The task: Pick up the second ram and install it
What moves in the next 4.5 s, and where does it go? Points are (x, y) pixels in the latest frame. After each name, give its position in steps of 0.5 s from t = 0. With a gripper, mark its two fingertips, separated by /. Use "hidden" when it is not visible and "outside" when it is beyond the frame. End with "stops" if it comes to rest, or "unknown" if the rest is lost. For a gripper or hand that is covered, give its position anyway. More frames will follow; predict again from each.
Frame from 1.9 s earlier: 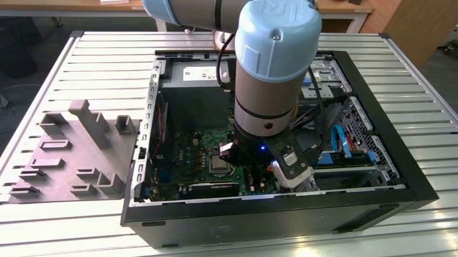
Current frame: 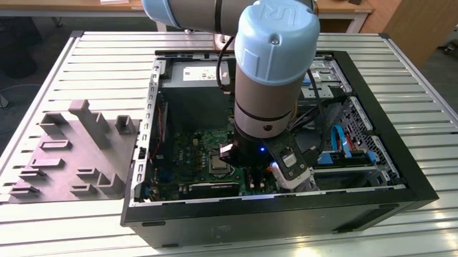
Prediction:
gripper: (253, 175)/(253, 175) (253, 175)/(253, 175) (254, 173)/(253, 173) (254, 170)/(254, 170) (255, 168)/(255, 168) (255, 166)/(254, 166) (253, 159)/(253, 159) (252, 152)/(252, 152) stops

